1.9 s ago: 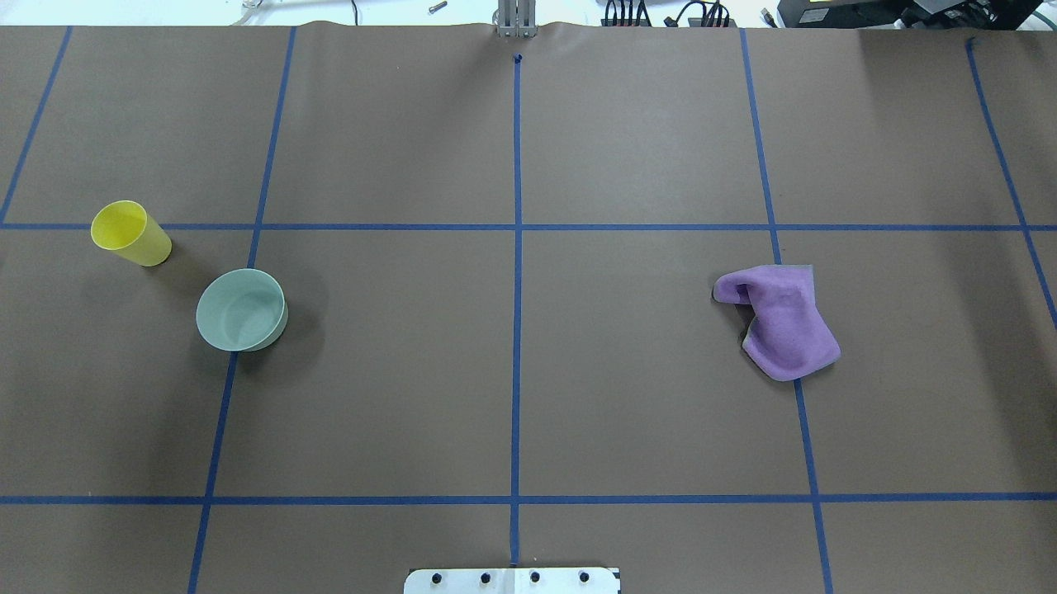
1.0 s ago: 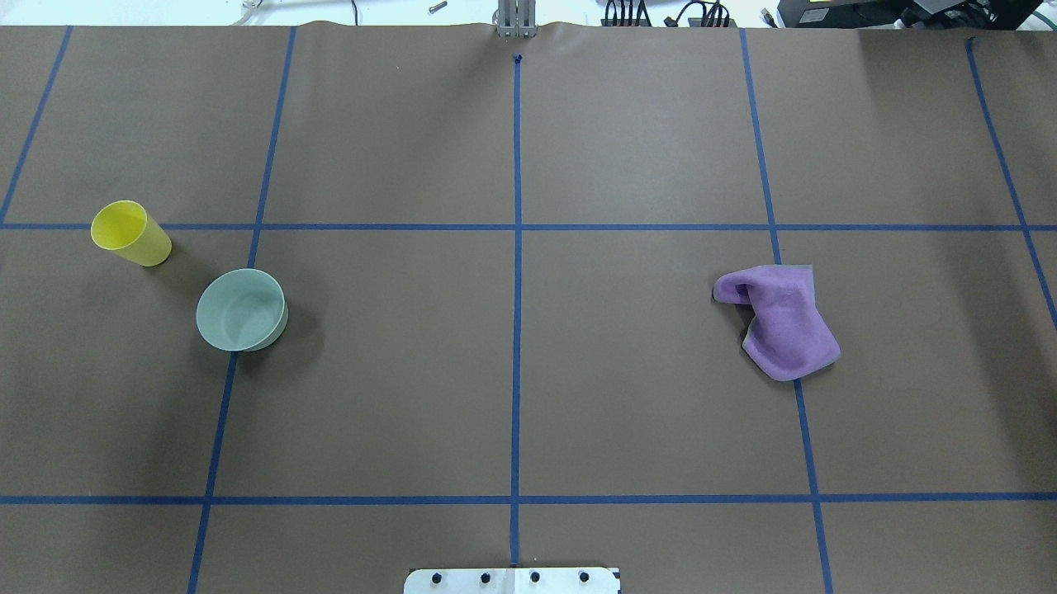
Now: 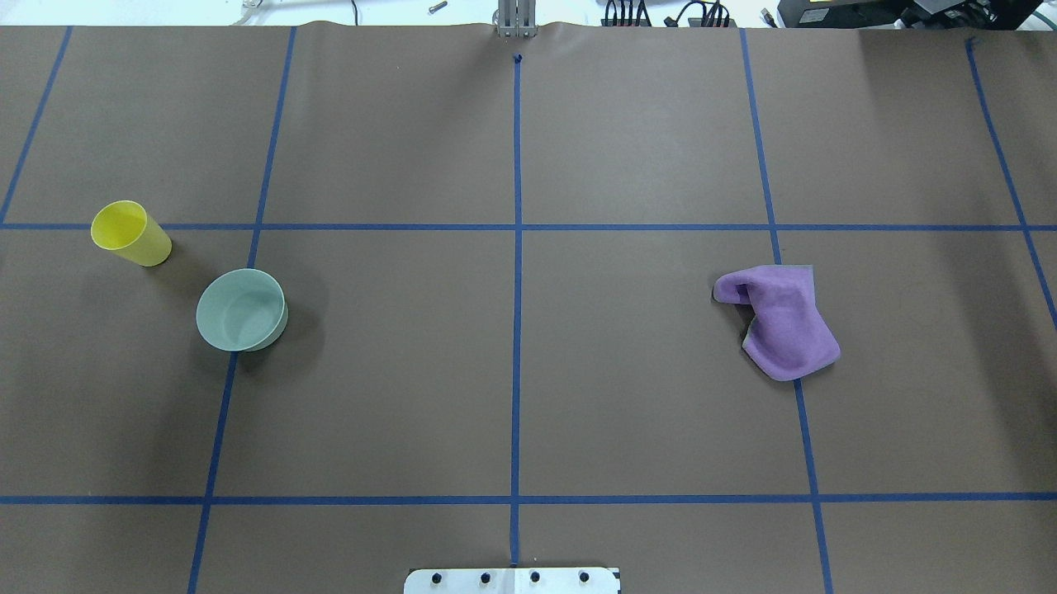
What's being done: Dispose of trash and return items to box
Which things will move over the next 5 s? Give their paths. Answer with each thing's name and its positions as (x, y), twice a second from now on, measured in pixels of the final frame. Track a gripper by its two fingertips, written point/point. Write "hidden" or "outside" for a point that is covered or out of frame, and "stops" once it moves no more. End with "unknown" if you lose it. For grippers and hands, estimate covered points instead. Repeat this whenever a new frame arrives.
yellow cup: (130, 233) (130, 233) (130, 233) (130, 233) (130, 233) (130, 233) (127, 228) (113, 206) (102, 191) hidden hidden
robot's left gripper: outside outside outside (13, 232)/(74, 214) (52, 234)/(111, 217) (78, 240)/(130, 226) (103, 250)/(132, 243) (107, 238)/(109, 237) (60, 188)/(62, 187) outside outside
robot's right gripper: outside outside outside outside outside outside outside outside (996, 244)/outside (862, 280)/(924, 268) (783, 297)/(841, 285)

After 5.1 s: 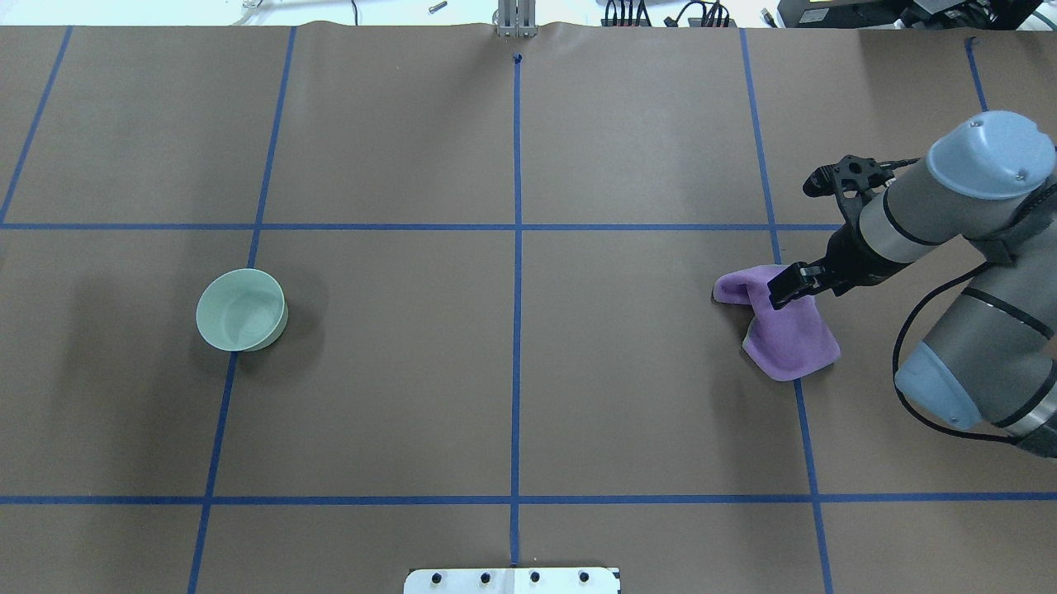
purple cloth: (781, 318) (781, 318) (778, 313) (798, 288) (831, 266) (862, 247) (888, 235) (932, 226) hidden hidden hidden
robot's right gripper: (778, 300)/(837, 287) (771, 306)/(812, 297) (789, 294)/(790, 293) (807, 259)/(809, 259) (847, 238)/(848, 238) (879, 218)/(881, 218) (909, 203)/(911, 203) (949, 198)/(951, 198) (1040, 182)/(1042, 183) outside outside

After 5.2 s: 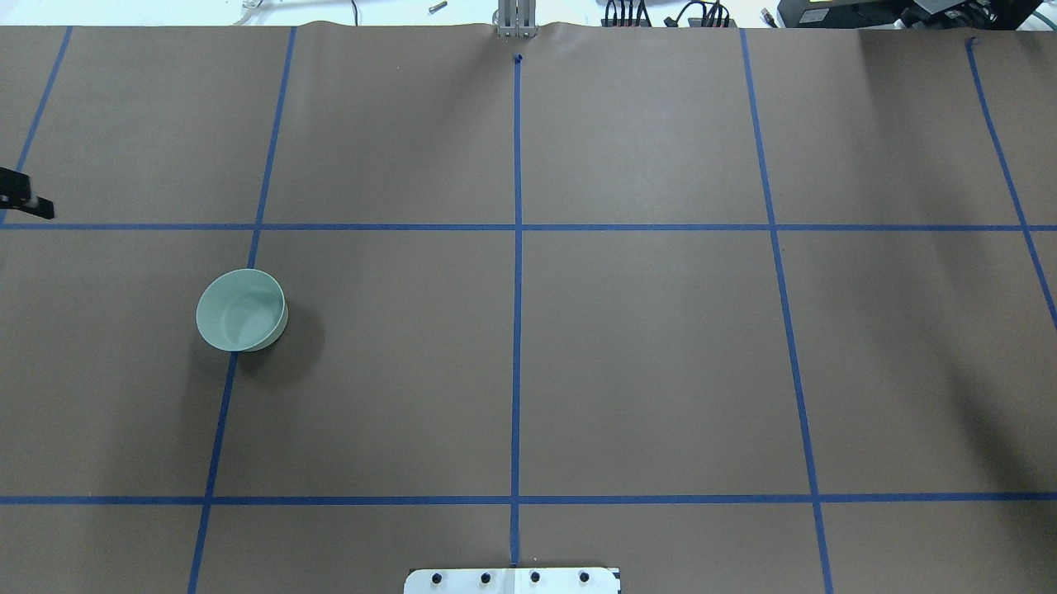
pale green bowl: (241, 310) (241, 310) (241, 310) (246, 309) (255, 306) (241, 278) (128, 200) hidden hidden hidden hidden
robot's left gripper: outside/(43, 212) (142, 290)/(200, 270) (183, 317)/(240, 299) (193, 328)/(242, 313) (237, 332)/(239, 331) (214, 301)/(216, 300) (89, 215)/(90, 215) outside outside outside outside

